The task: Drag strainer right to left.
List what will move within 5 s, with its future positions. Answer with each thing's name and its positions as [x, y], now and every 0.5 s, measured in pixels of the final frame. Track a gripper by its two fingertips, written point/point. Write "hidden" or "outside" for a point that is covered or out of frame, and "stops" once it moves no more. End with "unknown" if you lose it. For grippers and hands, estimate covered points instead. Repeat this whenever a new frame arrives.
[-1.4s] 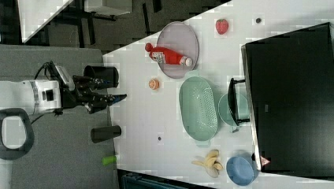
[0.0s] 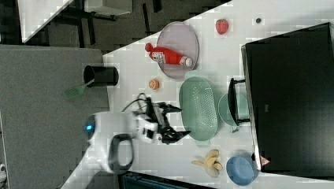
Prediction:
green oval strainer: [199, 109] [199, 109] [196, 109] [192, 109] [186, 110] [176, 112] [167, 113] [158, 113] [152, 114] [148, 114] [144, 114]
black robot gripper: [183, 110]/[191, 132] [196, 101]/[202, 122] [198, 98]/[201, 118] [190, 99]/[193, 120] [182, 101]/[184, 121] [171, 102]/[174, 121] [163, 102]/[165, 121] [155, 102]/[156, 120] [149, 104]/[150, 121] [146, 108]/[147, 125] [143, 111]/[144, 129]

